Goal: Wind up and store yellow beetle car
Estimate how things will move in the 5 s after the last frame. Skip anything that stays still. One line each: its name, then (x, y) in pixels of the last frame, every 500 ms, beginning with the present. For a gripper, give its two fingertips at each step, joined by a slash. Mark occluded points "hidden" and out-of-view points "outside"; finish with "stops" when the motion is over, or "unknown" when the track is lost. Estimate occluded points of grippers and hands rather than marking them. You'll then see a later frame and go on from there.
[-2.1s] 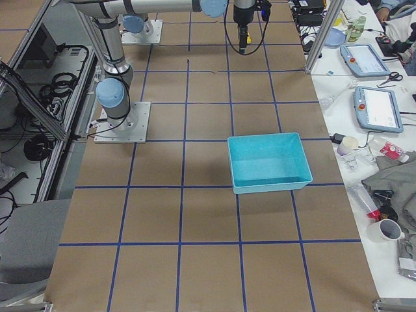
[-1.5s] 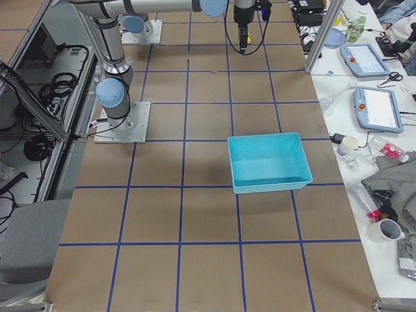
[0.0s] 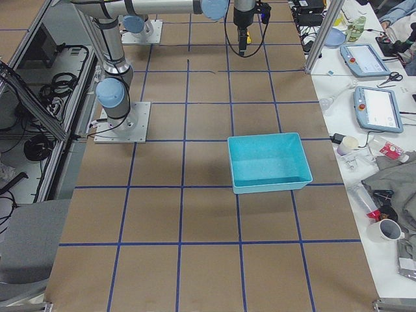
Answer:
robot's left gripper: outside outside outside outside outside/(237, 2) (231, 4)/(242, 9) (235, 18)/(249, 19) (242, 27)/(255, 27) (241, 33)/(254, 33) (240, 36)/(253, 36) (243, 37)/(250, 37)
robot's right gripper: (241, 43)/(241, 56) (240, 43)/(241, 56) (240, 43)/(241, 55) (238, 42)/(239, 55) (237, 35)/(238, 49) (234, 35)/(235, 47) (237, 33)/(238, 46) (240, 36)/(241, 48) (239, 39)/(239, 52) (239, 42)/(239, 55) (242, 48)/(241, 62)

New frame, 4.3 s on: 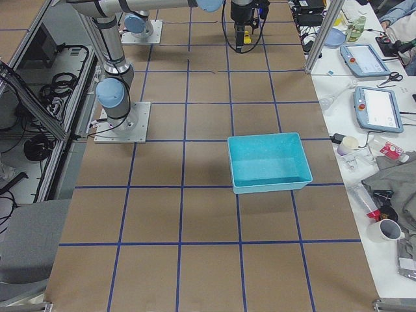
robot's left gripper: (240, 36)/(253, 36) (241, 37)/(252, 37) (246, 35)/(252, 35) (247, 38)/(254, 38) (245, 42)/(251, 42) (244, 41)/(251, 42) (244, 39)/(250, 39) (244, 34)/(250, 34) (243, 30)/(249, 30) (241, 24)/(247, 25) (240, 20)/(249, 21)

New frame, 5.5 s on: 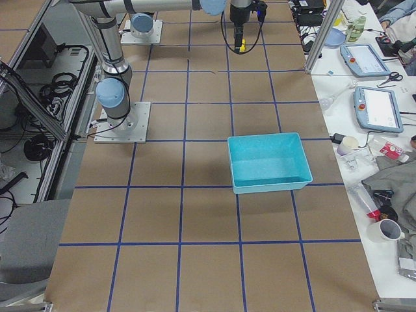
yellow toy car: (241, 45) (236, 98) (232, 135) stops
robot's left gripper: (242, 16)/(253, 16) (245, 5)/(257, 7) outside outside outside outside outside stops
robot's right gripper: (237, 40)/(237, 53) (237, 40)/(237, 53) (237, 41)/(237, 53) (237, 46)/(239, 58) (232, 63)/(240, 78) (230, 92)/(246, 103) (228, 115)/(247, 119) (226, 126)/(244, 127) (226, 132)/(244, 131) (226, 134)/(243, 133) (227, 135)/(239, 135)

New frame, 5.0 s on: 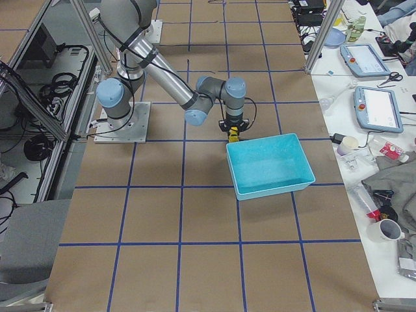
yellow toy car: (233, 135) (243, 139) (252, 143) (262, 148) (268, 161) (267, 168) (263, 168) stops
robot's right gripper: (228, 135)/(239, 135) (234, 132)/(243, 131) (249, 117)/(259, 117) (256, 144)/(267, 143) (265, 166)/(274, 164) (262, 167)/(271, 165) (257, 166)/(272, 164) (254, 137)/(275, 144) (259, 95)/(275, 105) (262, 71)/(269, 84) (248, 49)/(248, 63)

